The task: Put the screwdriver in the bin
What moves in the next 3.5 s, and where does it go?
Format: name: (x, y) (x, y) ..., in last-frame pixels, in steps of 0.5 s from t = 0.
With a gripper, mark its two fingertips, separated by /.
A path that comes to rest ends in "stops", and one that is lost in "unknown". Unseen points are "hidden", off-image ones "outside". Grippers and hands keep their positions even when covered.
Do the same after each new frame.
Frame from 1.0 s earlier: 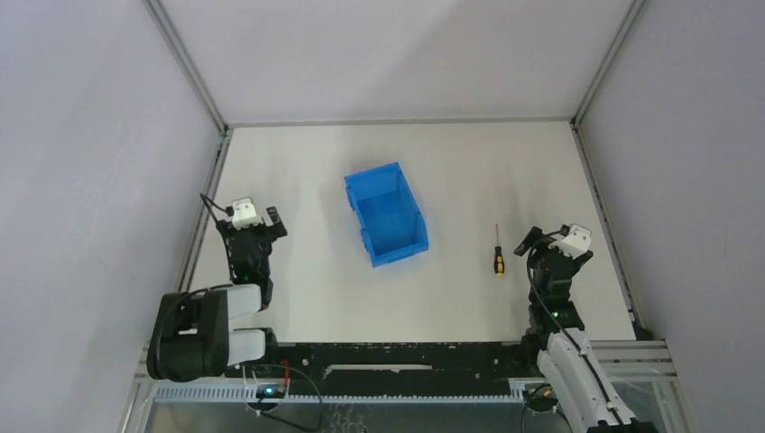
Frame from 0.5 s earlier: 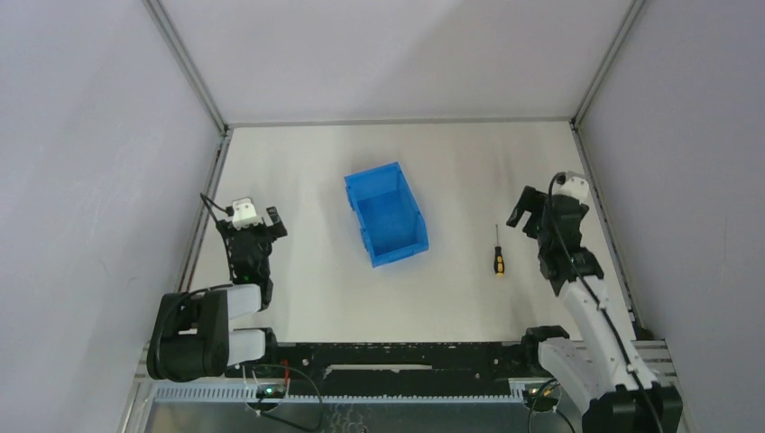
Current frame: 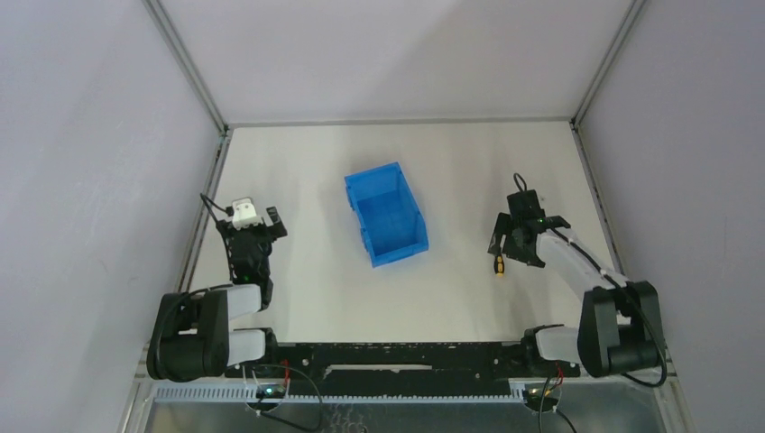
black and yellow screwdriver: (498, 254) (501, 252) (490, 215) (417, 206) (389, 219) (389, 225) stops
right gripper: (491, 251)/(526, 261) (496, 256)/(506, 258) (486, 219)/(496, 222) (412, 212)/(424, 212) (384, 223)/(396, 222) (382, 219)/(408, 222) (411, 201)/(461, 210) (501, 198)/(553, 205)

